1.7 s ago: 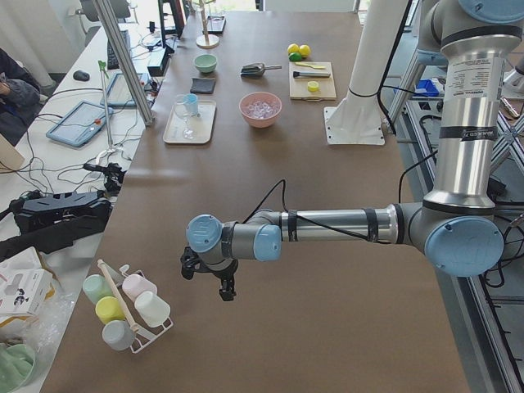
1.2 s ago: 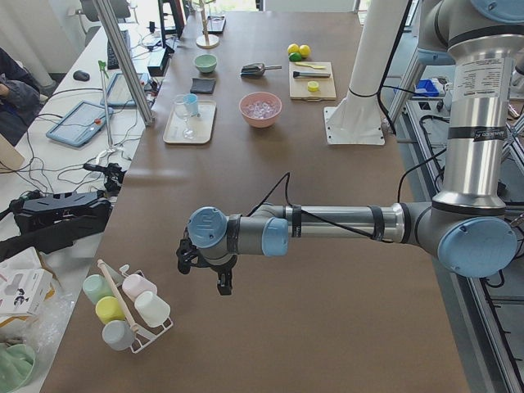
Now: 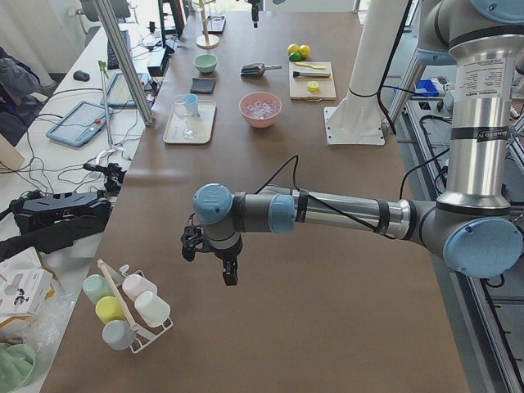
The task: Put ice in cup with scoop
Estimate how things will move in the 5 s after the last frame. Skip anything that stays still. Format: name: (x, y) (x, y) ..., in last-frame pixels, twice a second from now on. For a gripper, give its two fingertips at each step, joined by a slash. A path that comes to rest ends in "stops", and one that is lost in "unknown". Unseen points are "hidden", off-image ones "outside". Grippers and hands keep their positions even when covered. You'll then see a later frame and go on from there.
metal scoop: (256, 70) (256, 70) (256, 70) (256, 70) (256, 70) (256, 70) (256, 67) (254, 62) (248, 50) (243, 38) (241, 34)
robot's left gripper: (234, 279)/(234, 251) (234, 281)/(235, 252) (227, 269)/(231, 242) (222, 238)/(233, 214) (221, 195)/(238, 180) (231, 164)/(251, 157) (247, 147)/(266, 142) (249, 144)/(268, 140) (255, 140)/(274, 137) (262, 143)/(281, 138) (254, 142)/(272, 138)
robot's right gripper: (259, 31)/(260, 26) (260, 50)/(263, 44) (269, 62)/(273, 55) (277, 71)/(280, 62) (278, 76)/(281, 67) (276, 79)/(278, 70) (275, 75)/(277, 72) (274, 71)/(275, 69) (268, 55)/(268, 53) (263, 44)/(264, 42) (260, 38)/(261, 36)

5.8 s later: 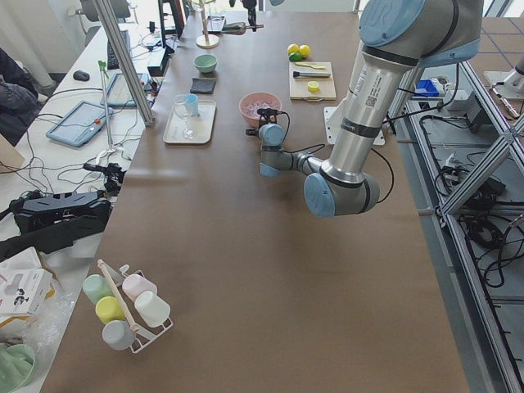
metal scoop: (237, 29) (236, 27) (235, 26) (233, 26) (231, 29) (229, 32) (232, 42) (241, 50) (250, 54) (258, 59) (257, 69)
robot's right gripper: (258, 35)/(258, 33) (257, 31)/(257, 30) (257, 31)/(257, 30) (254, 30)/(254, 29) (253, 30)/(253, 29) (248, 32)/(247, 30) (253, 45)/(251, 44) (259, 50)/(256, 49) (267, 42)/(263, 42) (265, 45)/(261, 45) (262, 52)/(258, 52)

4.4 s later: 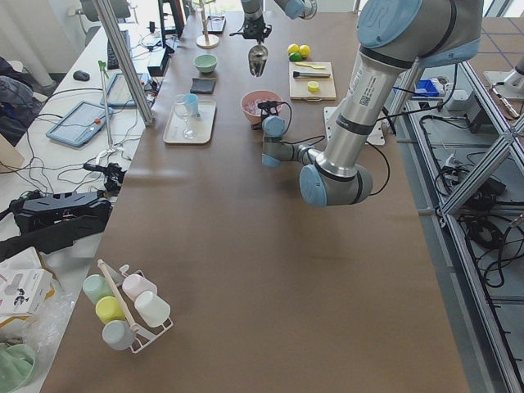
metal scoop: (258, 58) (257, 67) (256, 76) (258, 78) (260, 81) (261, 84) (260, 89) (259, 93) stops
robot's right gripper: (266, 44)/(262, 44) (262, 51)/(258, 52) (262, 56)/(258, 57) (265, 58)/(261, 59) (265, 59)/(261, 59) (266, 63)/(262, 63) (265, 69)/(261, 70) (264, 75)/(260, 75) (263, 81)/(259, 81) stops

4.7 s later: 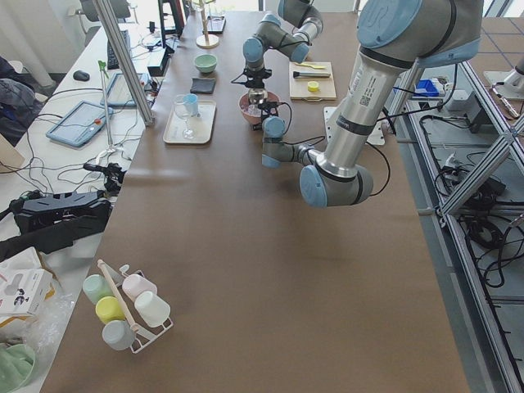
metal scoop: (257, 96) (258, 95) (260, 94) (261, 93) (262, 92) (262, 91) (257, 87) (253, 84) (246, 80) (233, 73) (220, 67)
robot's right gripper: (264, 82)/(260, 82) (264, 83)/(260, 83) (266, 85)/(262, 85) (269, 83)/(265, 82) (270, 86)/(266, 85) (270, 87)/(266, 86) (271, 86)/(266, 85) (268, 84)/(264, 82) (262, 80)/(259, 78) (251, 65)/(249, 64) (240, 64)/(238, 62)

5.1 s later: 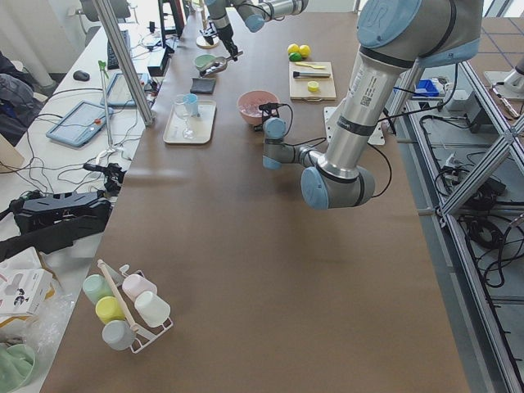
metal scoop: (217, 66) (214, 67) (211, 69) (215, 77) (213, 78) (211, 77) (208, 77) (205, 78) (203, 78) (200, 71) (197, 64)
robot's left gripper: (258, 128)/(276, 126) (259, 128)/(276, 126) (259, 129)/(276, 127) (252, 132)/(271, 130) (241, 143)/(260, 139) (231, 147)/(250, 142) (228, 151)/(247, 146) (222, 158)/(241, 152) (205, 179)/(223, 168) (197, 212)/(212, 195) (194, 238)/(205, 217)
robot's right gripper: (239, 63)/(237, 61) (235, 62)/(233, 60) (233, 64)/(231, 62) (237, 72)/(235, 70) (237, 71)/(235, 69) (234, 68)/(232, 66) (231, 68)/(229, 66) (228, 68)/(227, 66) (226, 67)/(224, 64) (224, 65)/(222, 63) (220, 58)/(218, 56)

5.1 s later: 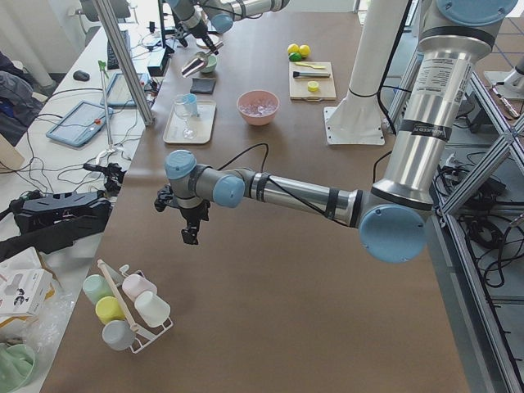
metal scoop: (196, 63) (212, 52) (225, 57) (239, 65) (252, 72) stops
robot's left gripper: (196, 242)/(206, 221) (216, 261)/(222, 236) (220, 280)/(224, 252) (220, 287)/(225, 258) (221, 287)/(224, 258) (221, 288)/(225, 259) stops
robot's right gripper: (221, 57)/(219, 54) (235, 51)/(235, 49) (257, 50)/(257, 47) (267, 64)/(267, 62) (272, 75)/(272, 73) (274, 77)/(274, 74) (270, 77)/(271, 69) (251, 57)/(253, 48) (245, 27)/(243, 18) (255, 14)/(253, 8) (260, 16)/(258, 10)

